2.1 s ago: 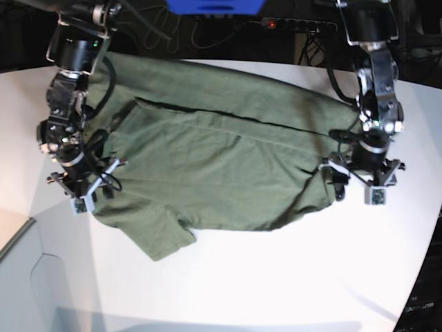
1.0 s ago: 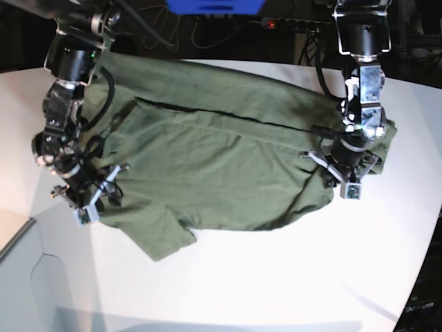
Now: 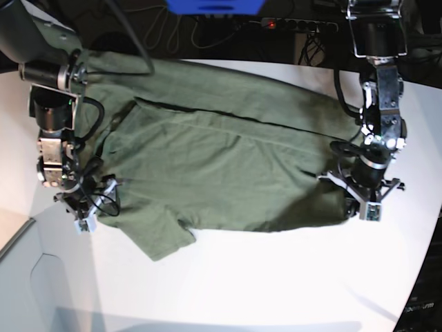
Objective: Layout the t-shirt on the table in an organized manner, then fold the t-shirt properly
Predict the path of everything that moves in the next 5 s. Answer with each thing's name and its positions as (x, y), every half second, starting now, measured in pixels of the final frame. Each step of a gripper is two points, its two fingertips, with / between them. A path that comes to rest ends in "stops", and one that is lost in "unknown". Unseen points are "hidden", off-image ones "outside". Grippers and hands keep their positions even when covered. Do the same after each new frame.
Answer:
green t-shirt: (213, 152) (214, 160) (216, 158) (215, 143) (211, 136) stops
robot's left gripper: (349, 213)/(348, 213) (360, 215)/(359, 215) (361, 222)/(360, 221) (382, 194)/(380, 194) (377, 152)/(358, 151) (411, 159)/(382, 163) (392, 160)/(367, 168) (373, 151)/(353, 157) (366, 156)/(364, 157) (372, 167)/(371, 167) (384, 165)/(383, 166)
robot's right gripper: (117, 206)/(97, 210) (111, 207)/(110, 207) (106, 210)/(105, 210) (92, 184)/(91, 184) (101, 160)/(100, 161) (102, 160)/(101, 161) (102, 161)/(101, 161) (102, 163)/(101, 163) (102, 163)/(101, 163) (100, 168)/(95, 169) (102, 202)/(77, 208)

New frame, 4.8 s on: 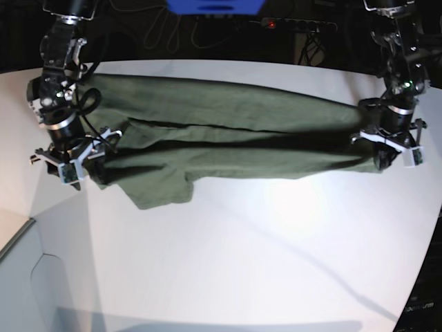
green t-shirt: (210, 135) (210, 136) (213, 136) (215, 136) (216, 139) (223, 158) (235, 157) (234, 148) (228, 132) (226, 129) (225, 128)
robot's left gripper: (382, 166)/(381, 166) (384, 163)/(383, 163) (384, 162)/(382, 163) (383, 157)/(382, 157) (383, 157)/(381, 157) (396, 201)/(394, 202) (389, 221)/(388, 221) (391, 209)/(390, 209) (390, 179)/(389, 179) (382, 155)/(381, 155) (382, 155)/(381, 155)
robot's right gripper: (101, 181)/(82, 187) (105, 223)/(79, 229) (131, 213)/(107, 221) (161, 208)/(141, 218) (160, 207)/(151, 211) (147, 254)/(145, 254) (122, 240)/(121, 241) (131, 204)/(128, 204) (131, 152)/(128, 154) (137, 122)/(135, 123) (148, 100)/(146, 101)

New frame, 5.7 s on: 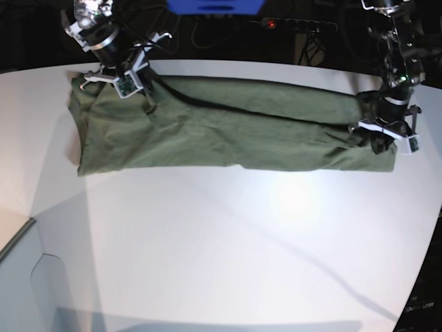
green t-shirt: (224, 125) (224, 124) (224, 124) (224, 124) (224, 124) (224, 125) (223, 128) (208, 128) (197, 127) (190, 127) (190, 127)
robot's left gripper: (380, 150)/(379, 151) (385, 142)/(383, 143) (389, 136)/(377, 140) (411, 122)/(392, 131) (395, 127)/(376, 135) (391, 127)/(386, 129) (396, 155)/(394, 156) (307, 157)/(304, 157) (231, 125)/(228, 124) (214, 134)/(211, 133) (214, 130)/(184, 119)
robot's right gripper: (151, 91)/(149, 92) (134, 114)/(131, 115) (143, 111)/(133, 115) (146, 113)/(132, 119) (146, 112)/(132, 118) (145, 116)/(131, 122) (145, 119)/(131, 125) (144, 121)/(130, 128) (144, 122)/(130, 128) (132, 131)/(117, 137) (110, 136)/(86, 141)

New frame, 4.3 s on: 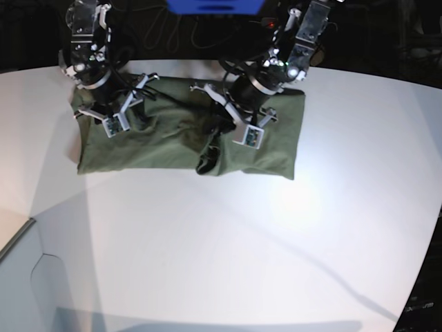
green t-shirt: (190, 127) (190, 127) (190, 127) (191, 128) (190, 131) (195, 133) (218, 134) (239, 140) (246, 134) stops
robot's left gripper: (212, 132)/(209, 131) (212, 128)/(200, 124) (223, 154)/(189, 141) (341, 165)/(309, 169) (336, 144)/(307, 149) (336, 144)/(307, 149) (337, 140)/(307, 145) (334, 135)/(305, 140) (334, 135)/(305, 140) (341, 124)/(311, 128) (374, 113)/(344, 119)
robot's right gripper: (143, 121)/(129, 128) (116, 136)/(100, 141) (106, 138)/(81, 140) (106, 128)/(83, 130) (104, 136)/(101, 136) (113, 153)/(109, 153) (186, 155)/(183, 157) (260, 158)/(257, 161) (286, 139)/(284, 143) (294, 138)/(292, 143) (293, 158)/(273, 182)

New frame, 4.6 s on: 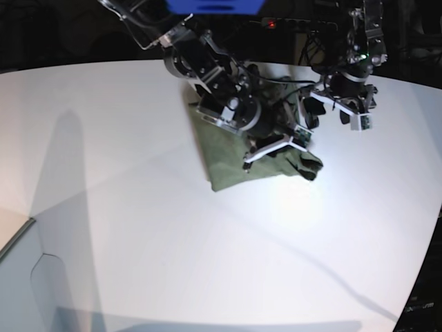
green t-shirt: (247, 131) (248, 132) (249, 132) (250, 132) (251, 131) (250, 131) (238, 134) (238, 134) (237, 136) (233, 142) (212, 137)
robot's left gripper: (342, 122)/(312, 126) (383, 113)/(353, 120) (405, 111)/(376, 120) (405, 110)/(376, 119) (418, 106)/(390, 116) (403, 109)/(375, 118) (365, 114)/(334, 120) (305, 128)/(272, 130) (292, 129)/(270, 132) (282, 150)/(278, 150) (248, 163)/(246, 158)
robot's right gripper: (296, 133)/(290, 146) (270, 157)/(248, 179) (258, 108)/(238, 127) (279, 89)/(261, 110) (303, 83)/(290, 108) (253, 149)/(232, 170) (214, 142)/(193, 157) (205, 161)/(181, 177) (188, 160)/(165, 175) (132, 178)/(107, 186) (100, 185)/(75, 189)

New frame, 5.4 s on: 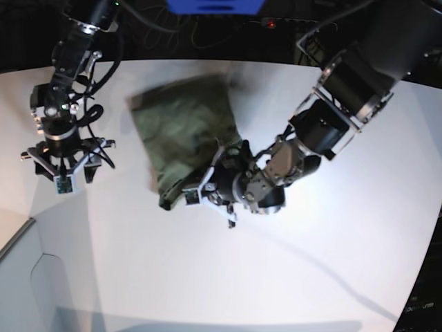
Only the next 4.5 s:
green t-shirt: (185, 136) (172, 129) (162, 125) (164, 127) (166, 128) (172, 129) stops
robot's left gripper: (207, 178)/(206, 173) (167, 167)/(167, 161) (167, 186)/(170, 158) (171, 234)/(167, 199) (282, 223)/(257, 198) (355, 146)/(325, 132) (351, 110)/(333, 103) (345, 29)/(344, 29) outside (285, 9)/(285, 9)
robot's right gripper: (91, 180)/(66, 183) (84, 168)/(60, 169) (85, 161)/(61, 163) (84, 147)/(58, 149) (107, 100)/(84, 104) (143, 85)/(120, 93) (100, 86)/(81, 90) (127, 14)/(126, 15) (163, 2)/(162, 2) (149, 5)/(148, 5)

